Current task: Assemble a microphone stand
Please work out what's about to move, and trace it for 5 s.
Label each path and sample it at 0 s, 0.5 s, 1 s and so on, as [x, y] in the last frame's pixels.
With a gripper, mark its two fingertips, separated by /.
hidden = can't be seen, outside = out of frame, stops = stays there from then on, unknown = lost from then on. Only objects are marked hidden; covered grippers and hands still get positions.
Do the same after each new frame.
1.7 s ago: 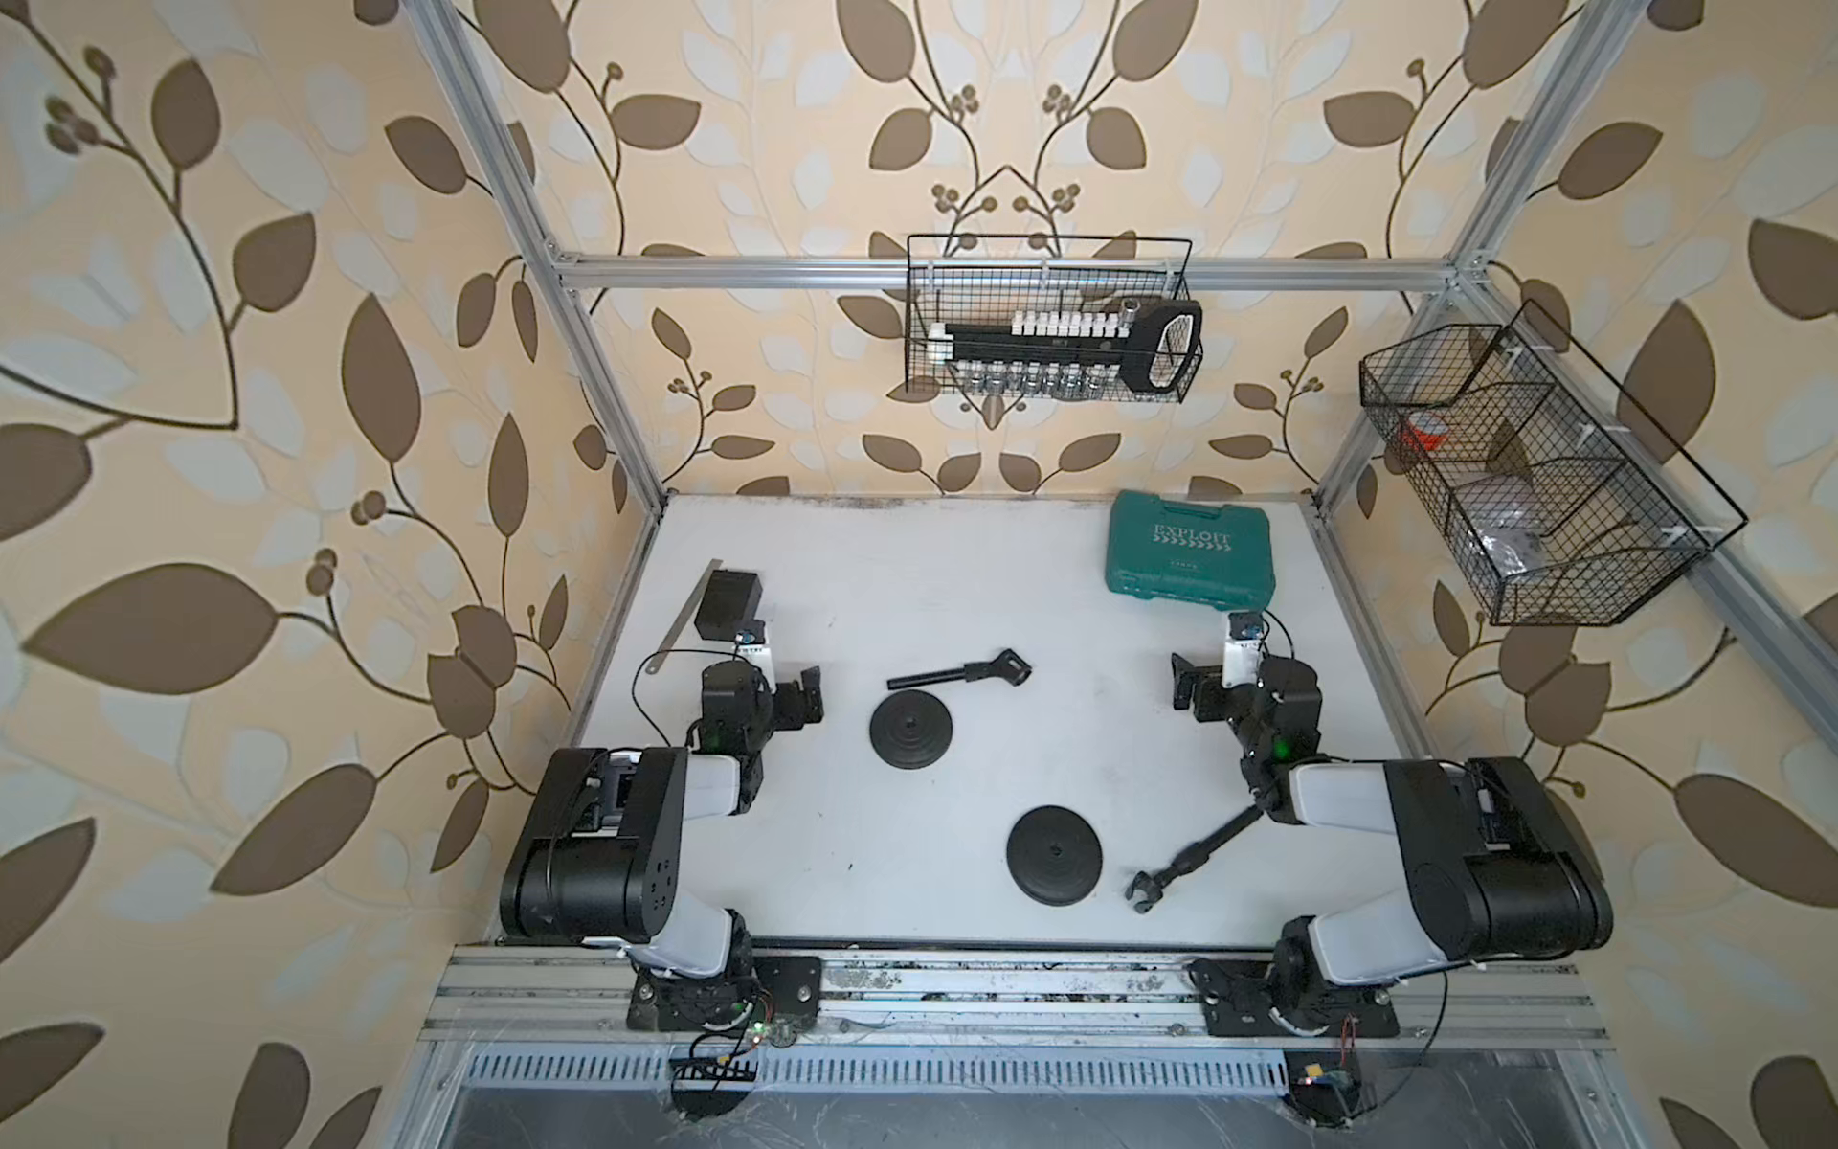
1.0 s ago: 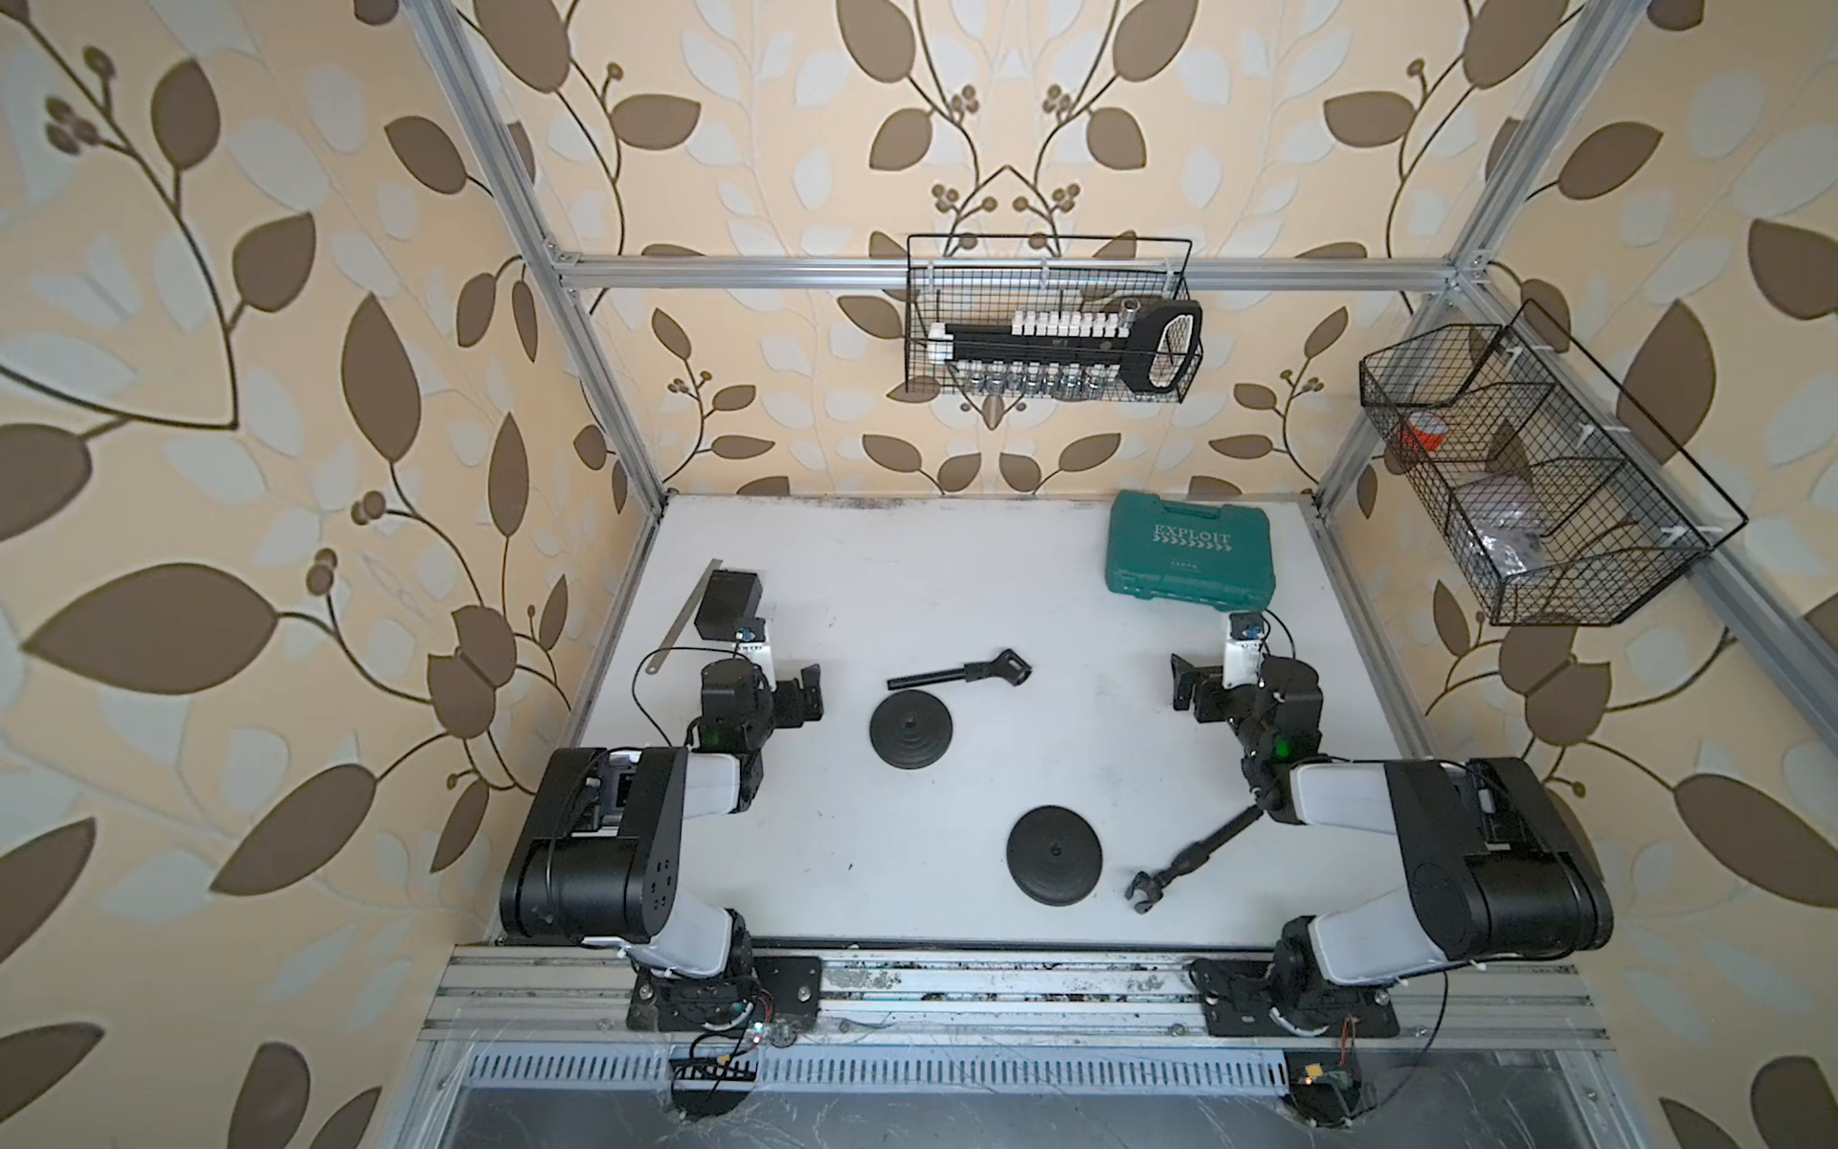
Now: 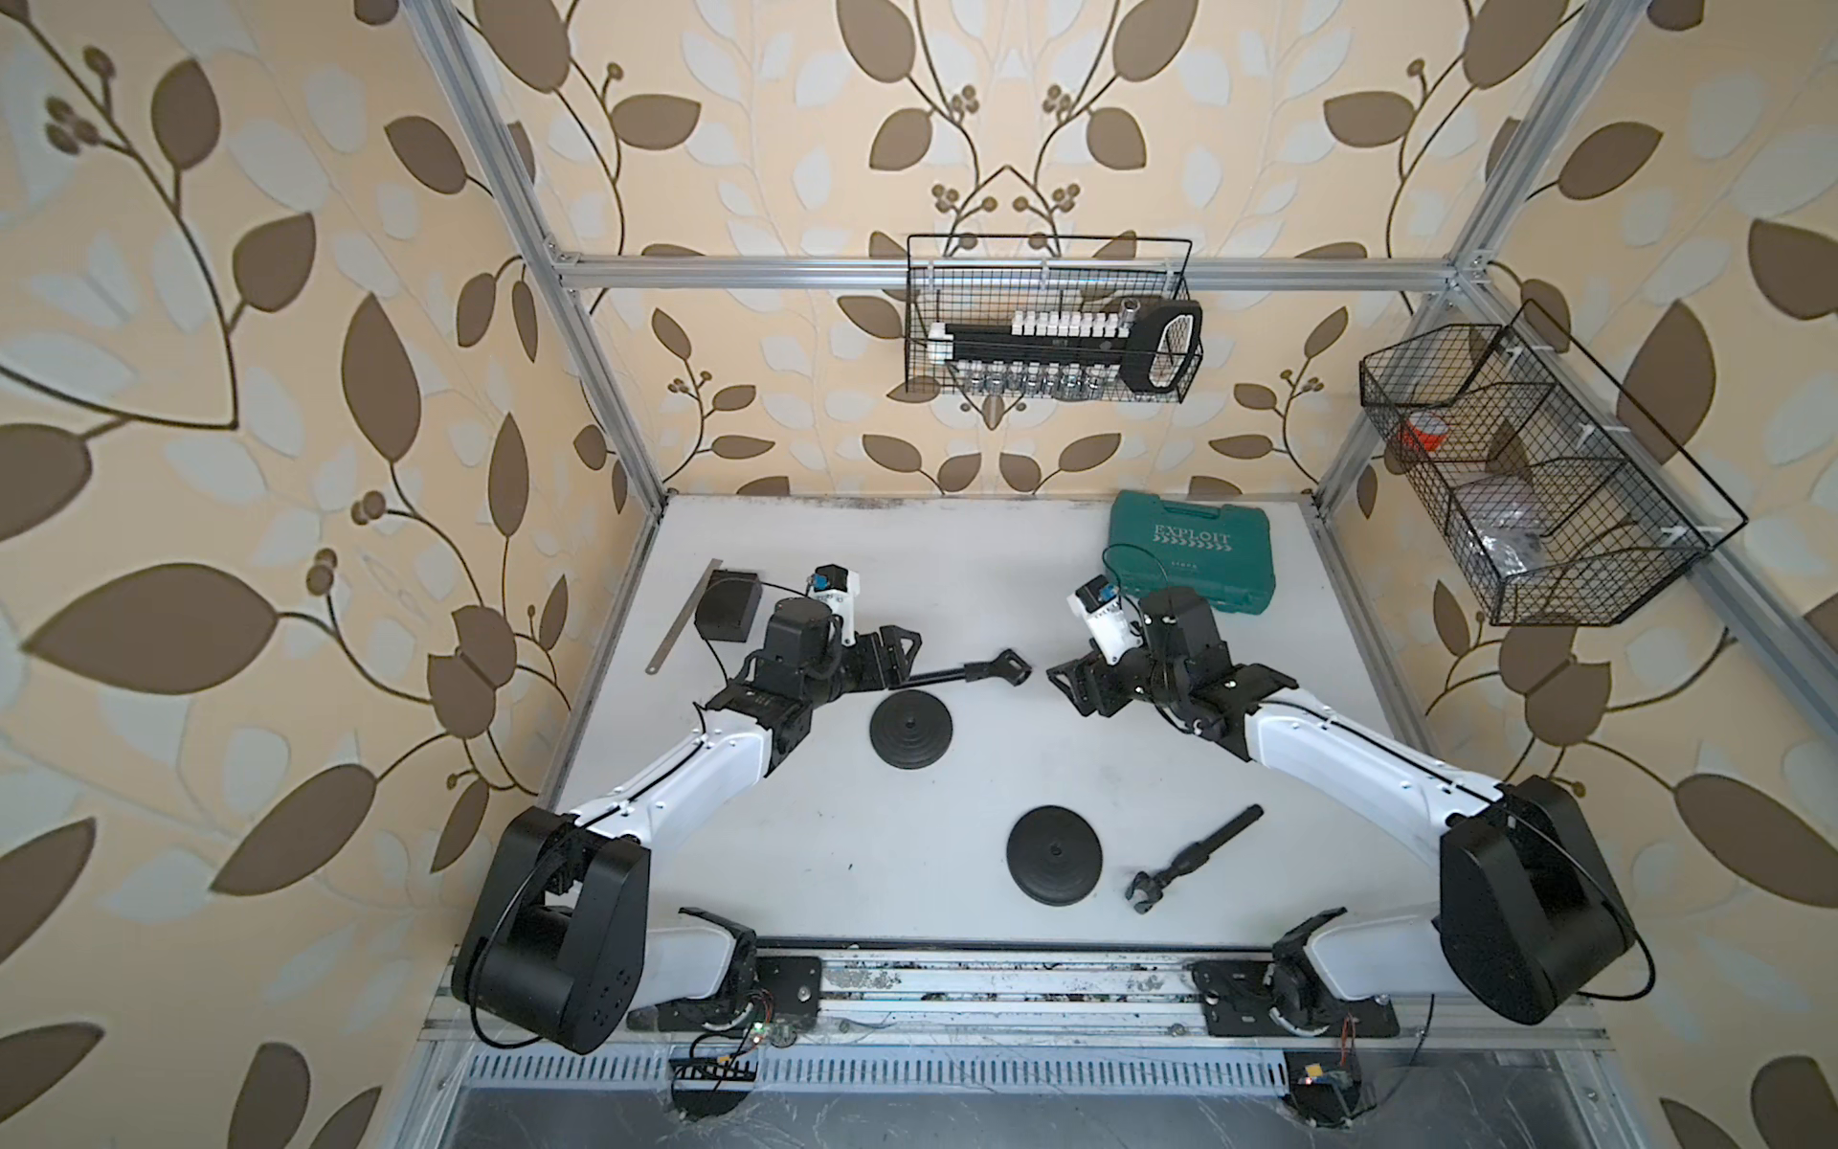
black stand pole with microphone clip: [965, 672] [965, 672] [965, 672] [965, 672] [965, 672] [965, 672] [967, 663] [979, 619] [991, 575] stops
robot's left gripper: [873, 647]/[918, 641] [876, 655]/[920, 649] [857, 695]/[903, 685] [845, 739]/[892, 726] [842, 745]/[891, 732] [840, 748]/[890, 735] [839, 748]/[890, 733] [834, 720]/[889, 703] [853, 614]/[908, 603] [908, 611]/[951, 618] [934, 621]/[965, 628]
robot's right gripper: [1049, 674]/[1090, 646] [1018, 693]/[1053, 657] [979, 692]/[996, 656] [971, 682]/[976, 656] [974, 675]/[977, 652] [977, 681]/[976, 662] [979, 683]/[977, 665] [998, 648]/[997, 634] [1012, 563]/[1009, 550] [1001, 552]/[996, 545] [985, 578]/[979, 571]

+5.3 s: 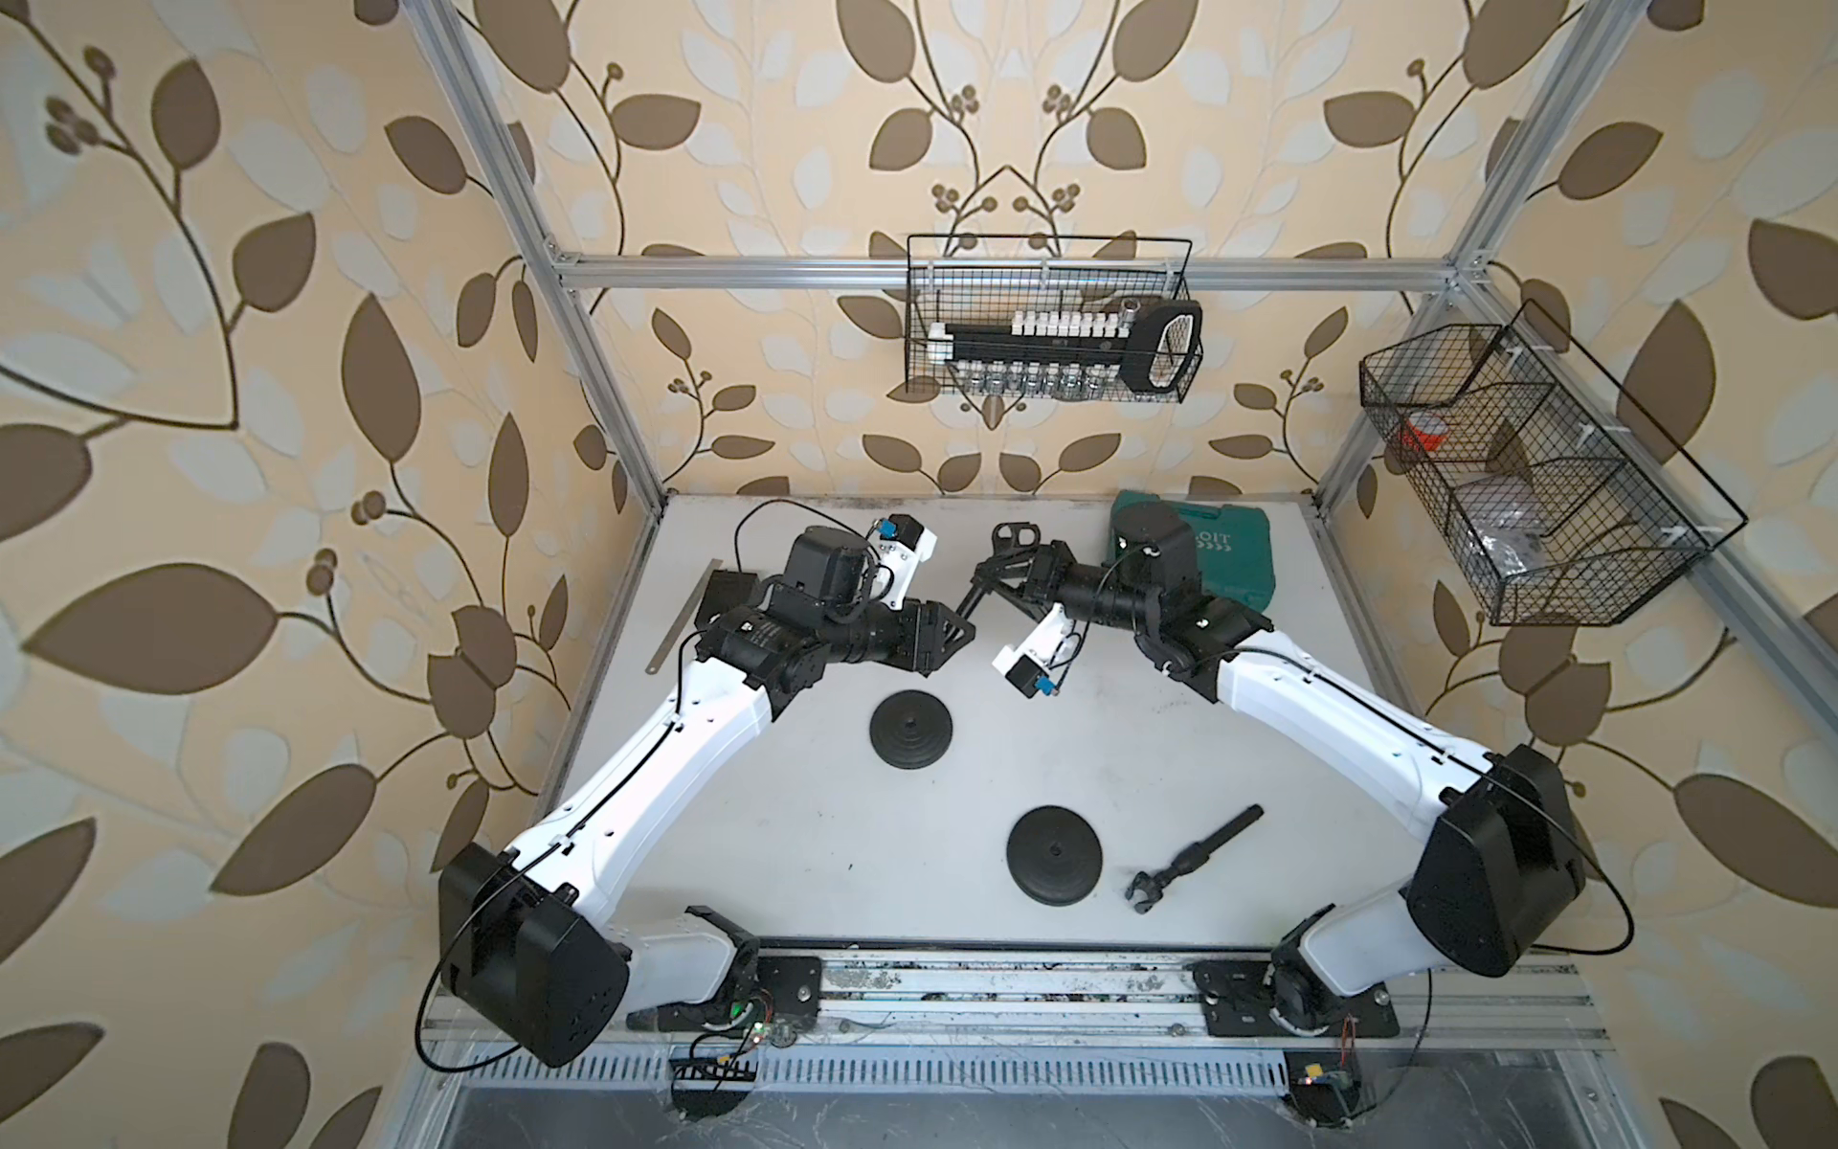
black stand pole with microphone clip: [985, 580] [971, 563] [954, 511] [947, 548] [957, 567] [971, 575] [979, 576] [965, 611] [938, 646] [939, 650] [949, 667]
robot's left gripper: [942, 627]/[973, 634] [959, 617]/[968, 618] [949, 564]/[958, 565] [938, 598]/[947, 600] [948, 615]/[956, 618] [966, 627]/[974, 631] [958, 626]/[989, 642] [897, 681]/[941, 693] [850, 738]/[900, 734] [837, 741]/[886, 725] [856, 736]/[897, 720]
robot's right gripper: [986, 578]/[979, 570] [994, 580]/[974, 546] [982, 590]/[1004, 541] [977, 605]/[1009, 583] [979, 586]/[1003, 580] [970, 581]/[989, 579] [973, 569]/[982, 569] [954, 627]/[963, 620] [930, 648]/[937, 638] [930, 652]/[938, 641] [941, 671]/[948, 658]

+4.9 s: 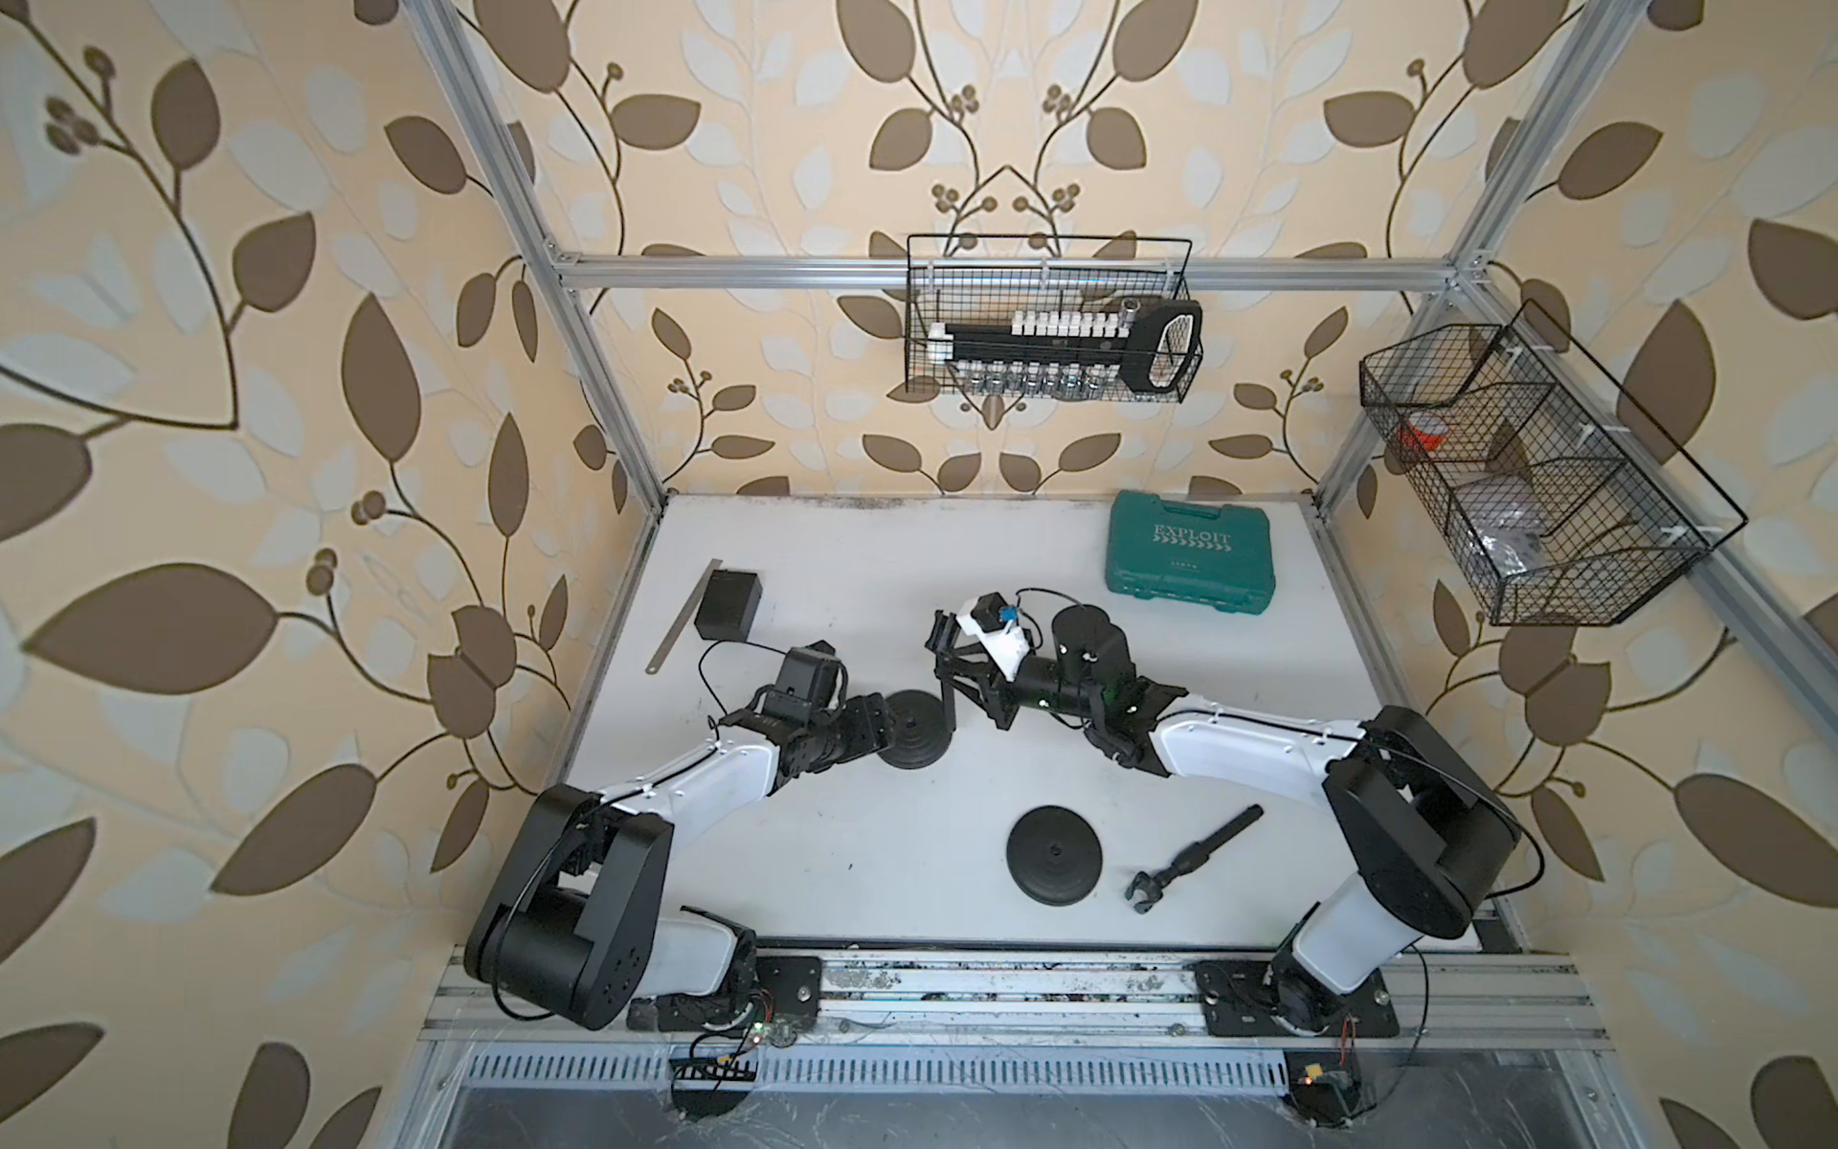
round black stand base: [913, 730] [943, 731] [974, 732] stops
robot's left gripper: [851, 740]/[895, 723] [883, 721]/[919, 706] [913, 725]/[948, 713] [889, 730]/[927, 727] [896, 729]/[933, 726] [897, 727]/[934, 724] [905, 731]/[940, 728] [913, 727]/[948, 727] [922, 729]/[956, 735] [945, 709]/[975, 722] [945, 696]/[973, 712]

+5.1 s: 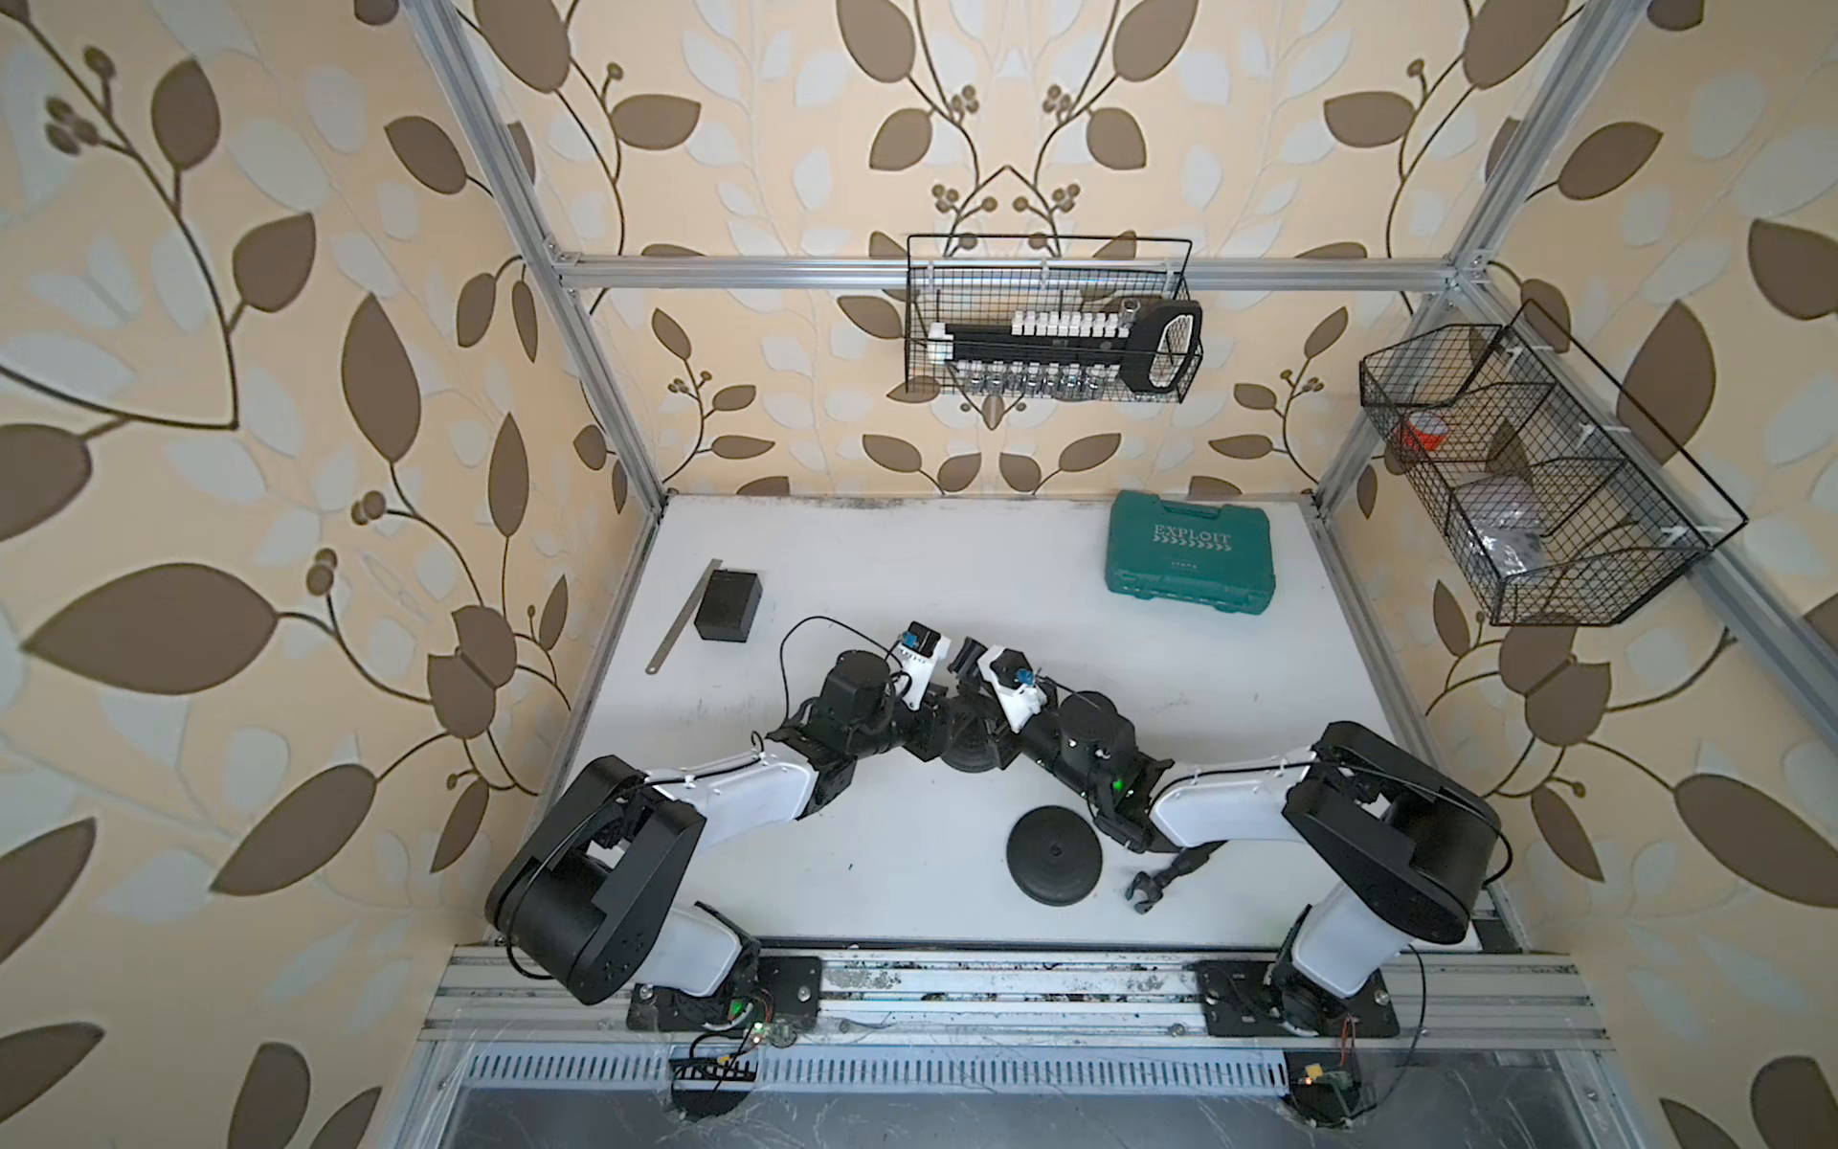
black stand pole with microphone clip: [968, 684] [968, 686] [972, 684] [978, 681] [989, 678] [1005, 664] stops
robot's left gripper: [947, 694]/[974, 710] [960, 705]/[977, 716] [966, 705]/[981, 716] [973, 707]/[983, 715] [981, 706]/[989, 714] [982, 710]/[983, 711] [965, 689]/[987, 705] [951, 688]/[982, 704] [938, 679]/[971, 693] [944, 672]/[978, 686] [954, 673]/[987, 688]
robot's right gripper: [961, 688]/[972, 678] [961, 692]/[973, 683] [967, 689]/[980, 681] [970, 687]/[984, 679] [979, 690]/[995, 678] [1024, 711]/[1050, 682] [1028, 720]/[1056, 689] [1030, 719]/[1058, 689] [1046, 673]/[1065, 643] [1032, 685]/[1045, 656] [1019, 681]/[1030, 650]

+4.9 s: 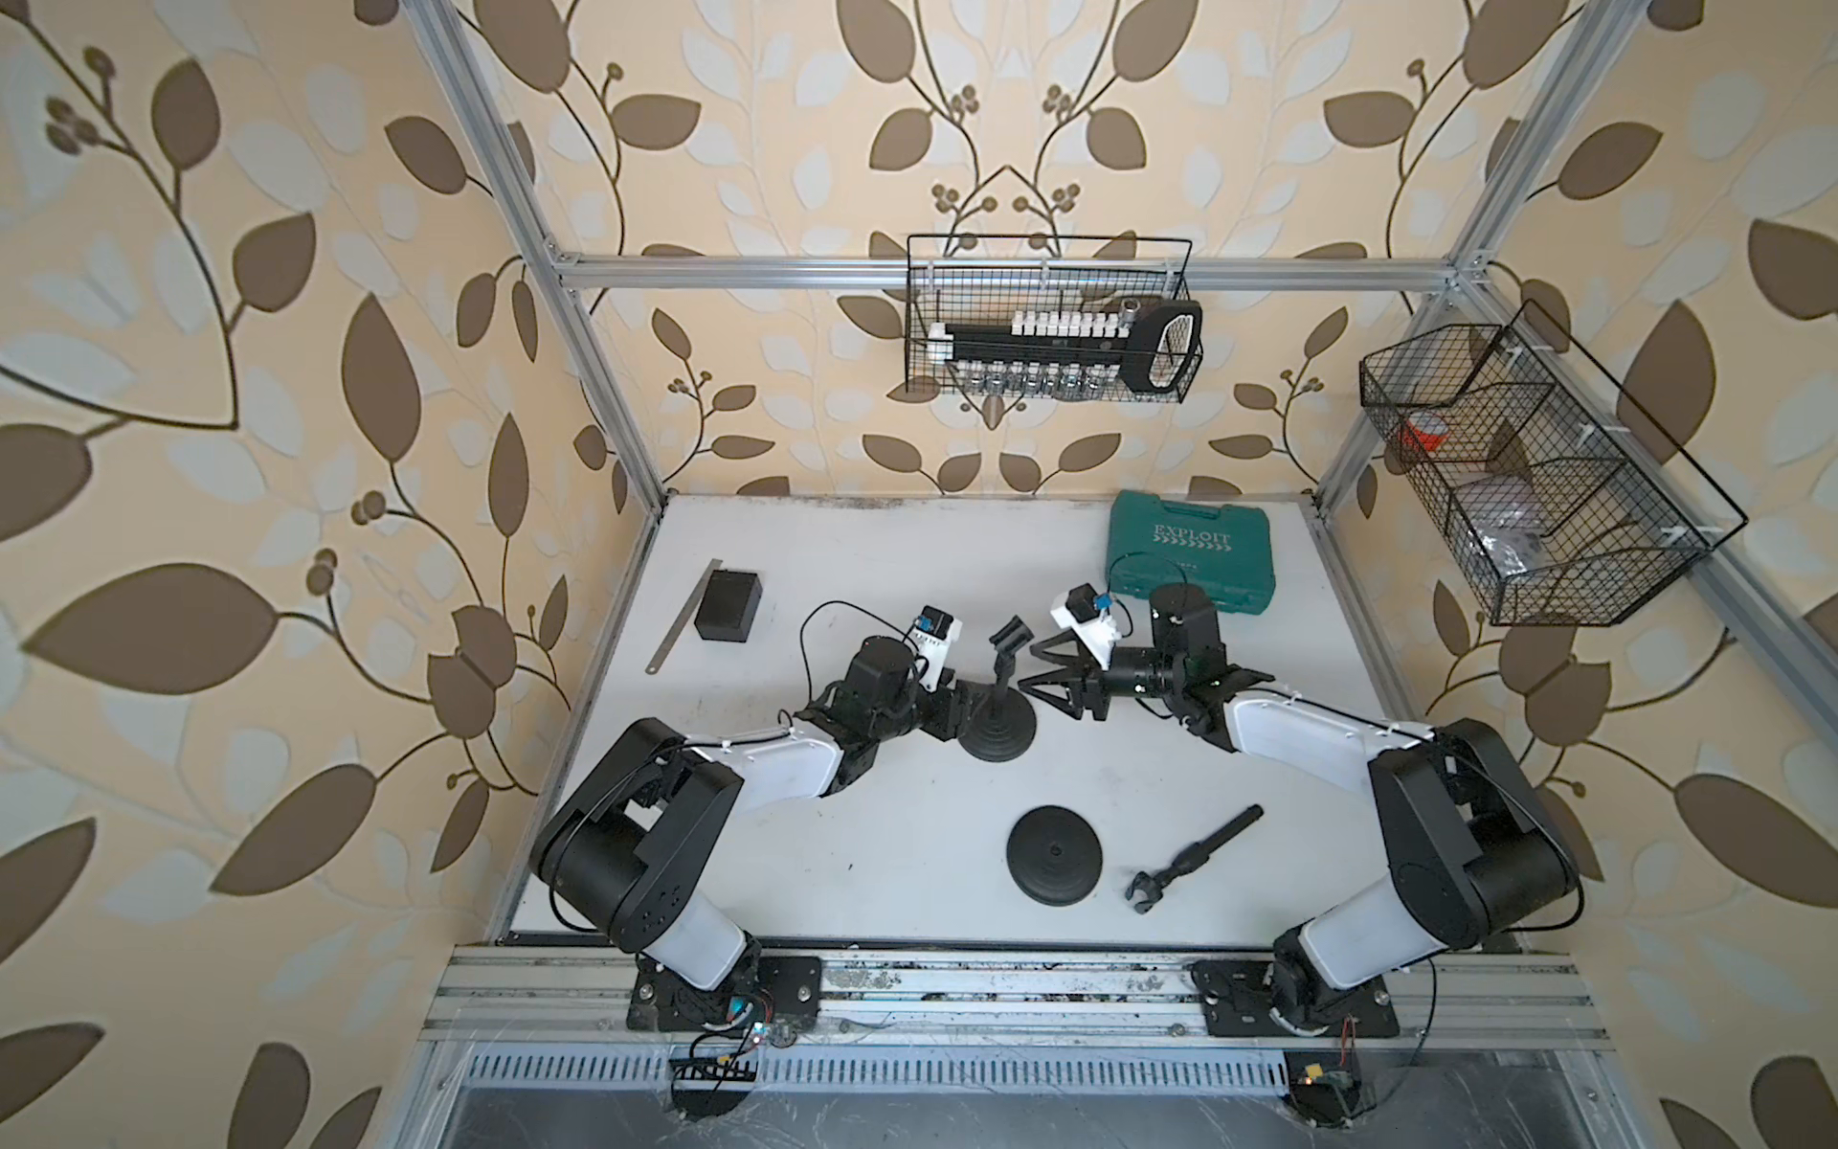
robot's left gripper: [953, 676]/[986, 690] [958, 664]/[991, 678] [958, 663]/[992, 679] [959, 666]/[992, 682] [960, 665]/[993, 681] [957, 670]/[990, 687] [956, 666]/[990, 685] [963, 676]/[995, 698] [977, 678]/[999, 693] [983, 688]/[998, 697] [994, 681]/[1006, 689]
robot's right gripper: [1020, 684]/[1031, 652] [1016, 680]/[1027, 649] [1015, 678]/[1026, 647] [1014, 674]/[1024, 643] [1008, 674]/[1017, 644] [996, 678]/[1003, 650] [993, 665]/[997, 648] [991, 662]/[994, 649] [982, 666]/[992, 652] [983, 662]/[996, 652] [996, 653]/[1009, 644]

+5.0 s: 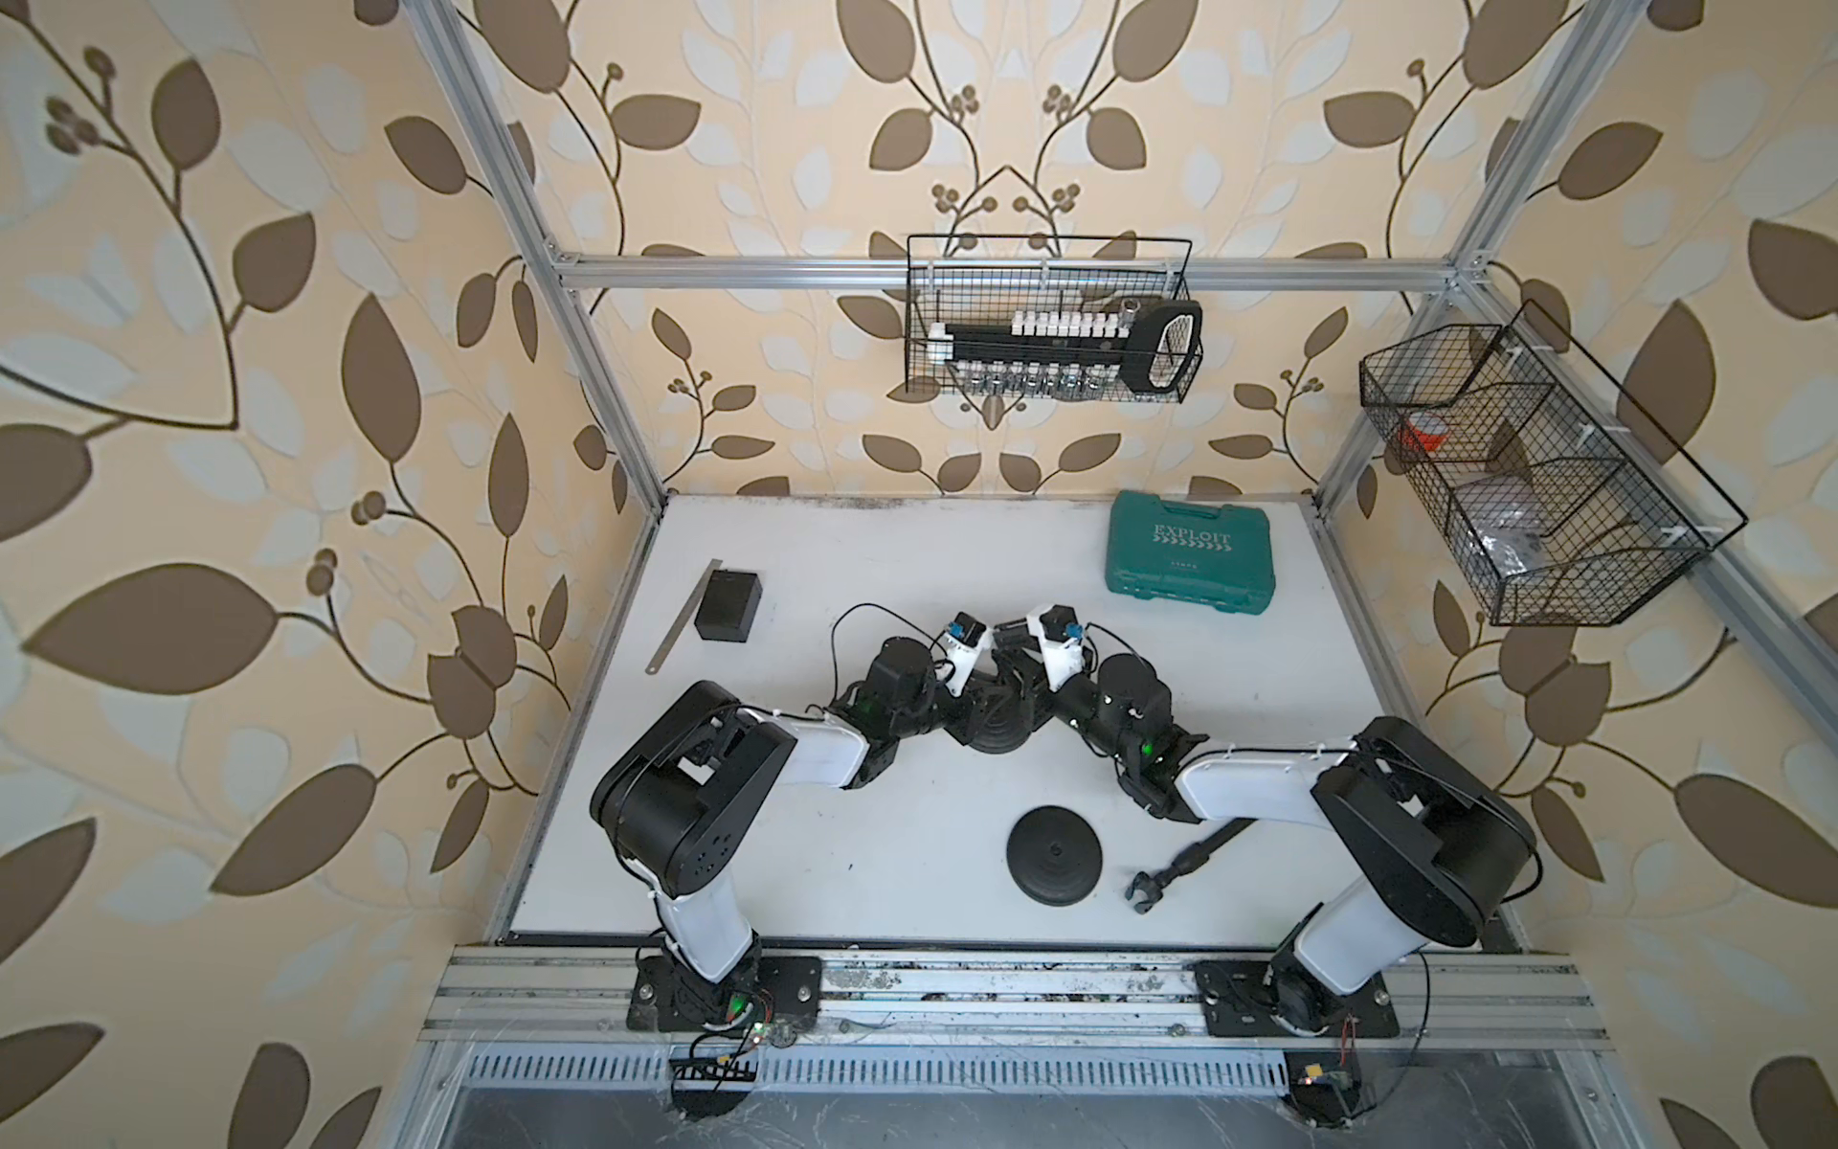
robot's right gripper: [996, 653]/[1009, 644] [999, 653]/[1011, 644] [998, 653]/[1009, 644] [992, 658]/[1003, 648] [986, 660]/[997, 649] [992, 684]/[1012, 661] [1034, 696]/[1053, 664] [1011, 682]/[1020, 651] [1002, 669]/[1006, 648] [1001, 661]/[1003, 650] [991, 659]/[999, 649]

